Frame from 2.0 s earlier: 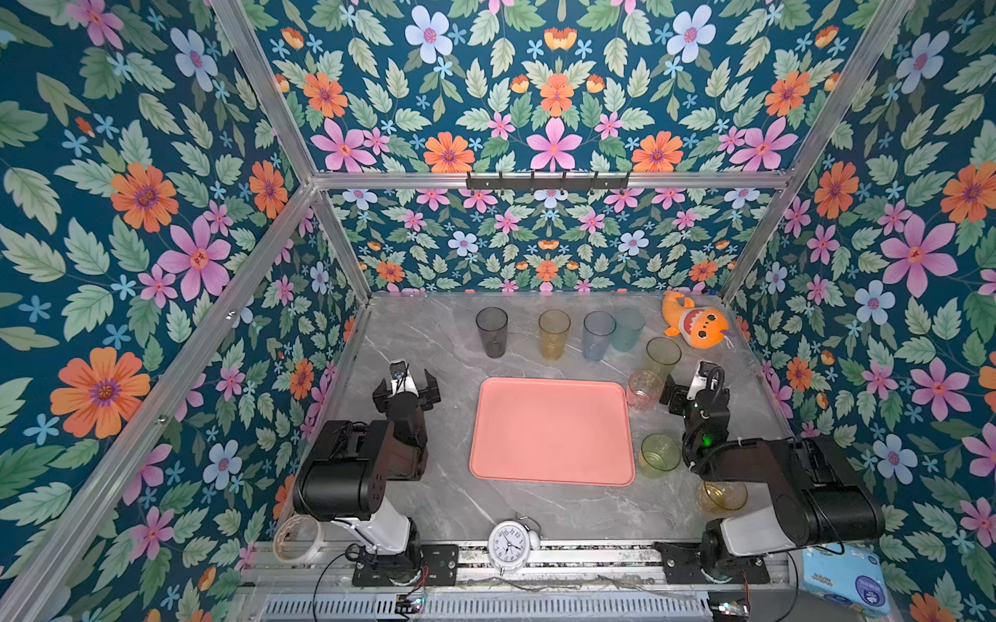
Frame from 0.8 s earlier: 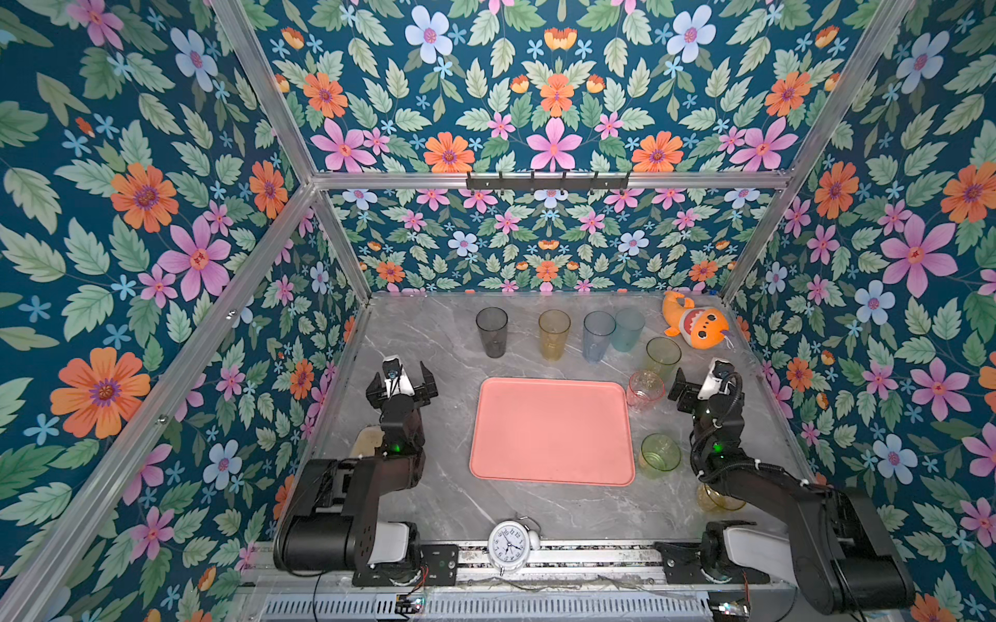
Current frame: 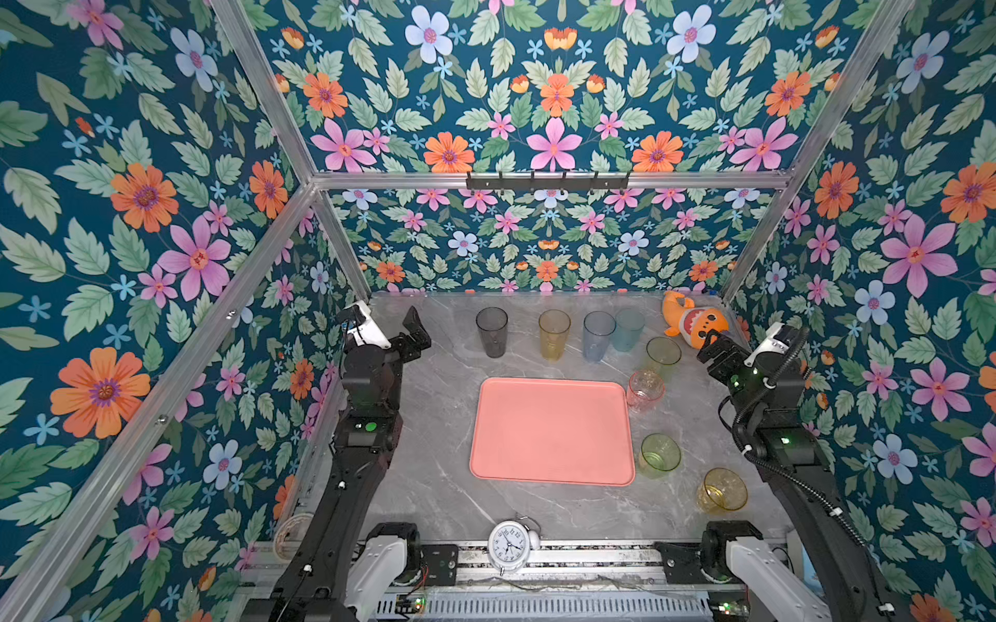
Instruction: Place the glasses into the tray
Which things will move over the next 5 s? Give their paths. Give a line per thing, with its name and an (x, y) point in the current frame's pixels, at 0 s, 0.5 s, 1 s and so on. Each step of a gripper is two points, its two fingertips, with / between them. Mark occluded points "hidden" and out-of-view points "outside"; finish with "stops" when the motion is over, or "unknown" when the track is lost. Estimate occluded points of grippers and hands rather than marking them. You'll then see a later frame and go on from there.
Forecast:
dark grey glass: (492, 331) (492, 331) (492, 331) (492, 331) (492, 331) (494, 327) (501, 317) (500, 338) (502, 372) (501, 381) (495, 383)
left gripper: (366, 311)/(412, 306) (423, 314)/(450, 306) (454, 306)/(468, 306) (469, 307)/(476, 316) (479, 312)/(483, 320) (484, 313)/(487, 319) (492, 308)/(495, 313) (490, 327)/(493, 332) (493, 357)/(496, 362) (493, 364)/(496, 368) (486, 365)/(491, 370)
right gripper: (710, 333)/(730, 342) (649, 325)/(668, 330) (605, 341)/(619, 339) (569, 358)/(582, 354) (556, 369)/(570, 364) (558, 373)/(570, 368) (560, 375)/(573, 370) stops

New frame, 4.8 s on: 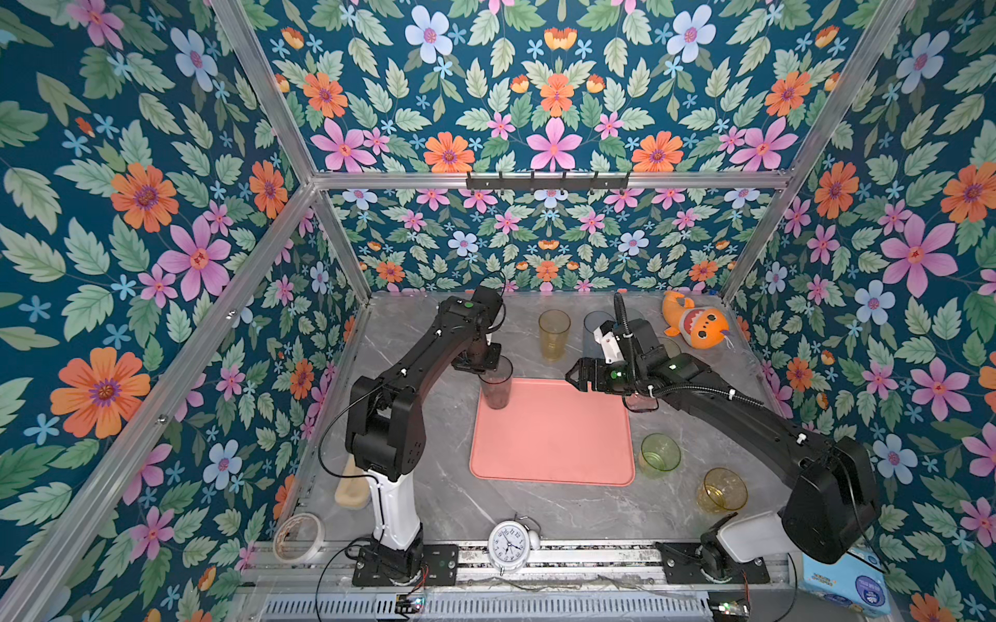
left gripper: (487, 365)/(490, 370) (485, 363)/(492, 371) (485, 351)/(495, 360) (483, 338)/(493, 348) (473, 344)/(482, 355) (469, 350)/(478, 361) (464, 355)/(474, 366) stops
right gripper: (565, 378)/(576, 373) (565, 378)/(576, 373) (564, 376)/(575, 371) (564, 370)/(575, 365) (566, 351)/(575, 344) (560, 337)/(570, 331) (555, 324)/(564, 317) stops

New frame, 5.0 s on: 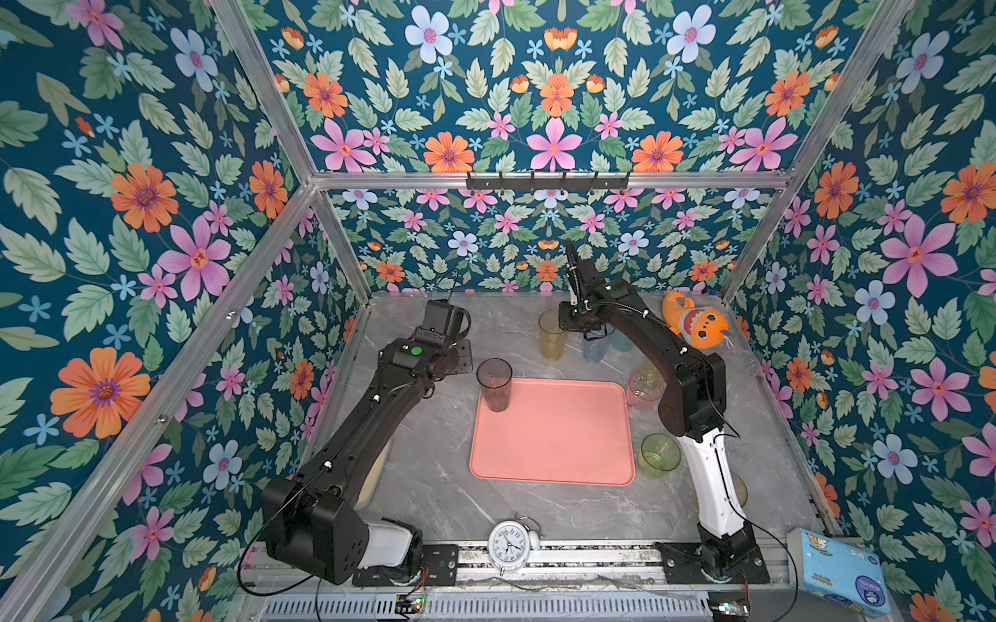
tall amber glass: (552, 334) (549, 336) (548, 330) (554, 343) (555, 375) (543, 396) (528, 404) (512, 410) (498, 415) stops
left gripper: (462, 359)/(472, 370) (462, 359)/(472, 370) (461, 360)/(470, 371) (455, 366)/(464, 377) (447, 369)/(456, 379) (444, 370)/(454, 381) stops
right gripper: (560, 328)/(565, 323) (560, 328)/(563, 325) (560, 326)/(563, 323) (566, 338)/(569, 335) (567, 369)/(570, 365) (557, 391)/(560, 388) (541, 400)/(544, 397) (524, 406)/(527, 403) (508, 410)/(512, 407) stops

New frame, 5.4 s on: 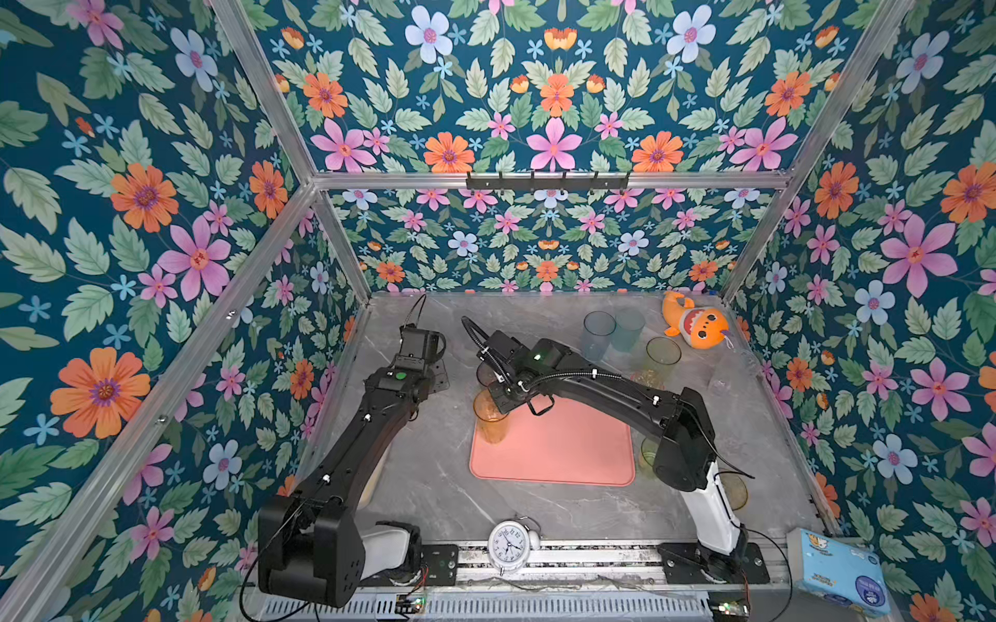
right gripper: (500, 409)/(503, 406) (498, 411)/(506, 404) (504, 402)/(512, 395) (518, 389)/(525, 381) (559, 358)/(567, 350) (595, 334)/(603, 326) (602, 333)/(610, 326) stops

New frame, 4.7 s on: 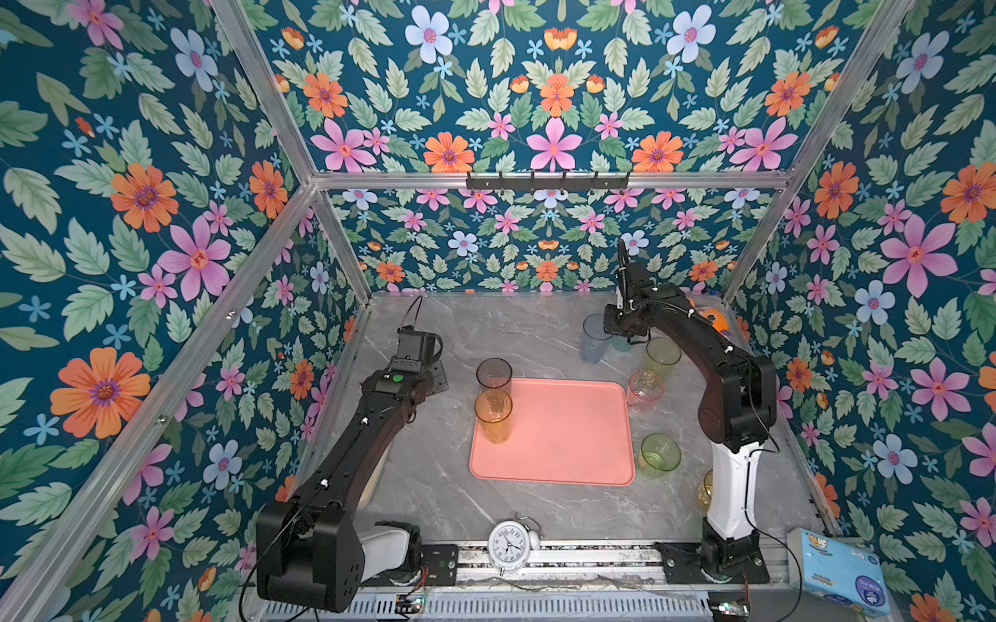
blue glass: (595, 337) (593, 339) (587, 336) (572, 365) (552, 407) (537, 433) (520, 444) (510, 447) (503, 449) stops
right gripper: (604, 331)/(608, 328) (604, 331)/(607, 328) (601, 333)/(604, 330) (587, 360)/(590, 357) (568, 401)/(571, 398) (552, 427)/(555, 424) (534, 436)/(538, 433) (523, 441)/(526, 438) (515, 443)/(518, 440) (511, 443)/(514, 439) (507, 442)/(510, 439)

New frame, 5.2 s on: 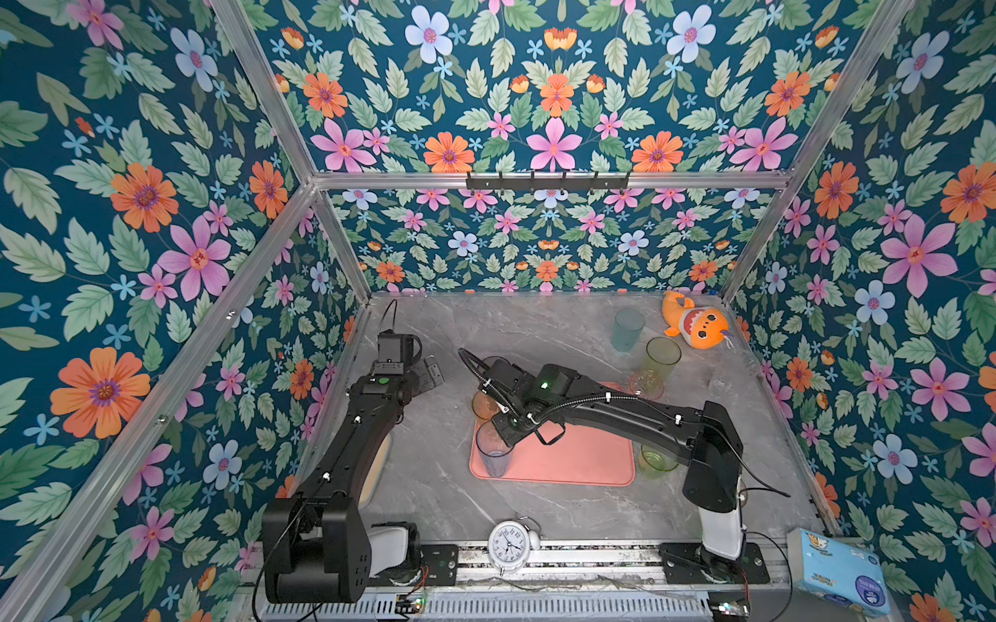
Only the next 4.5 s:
left gripper: (433, 369)/(444, 381) (433, 369)/(444, 381) (433, 369)/(444, 381) (433, 369)/(444, 381) (434, 369)/(445, 381) (434, 357)/(445, 372) (435, 344)/(446, 364) stops
right gripper: (506, 442)/(509, 439) (505, 442)/(508, 439) (502, 443)/(509, 437) (504, 440)/(514, 432) (509, 435)/(519, 427) (528, 409)/(537, 401) (572, 368)/(581, 358) (638, 341)/(646, 331) (663, 346)/(671, 338) (666, 356)/(675, 349)

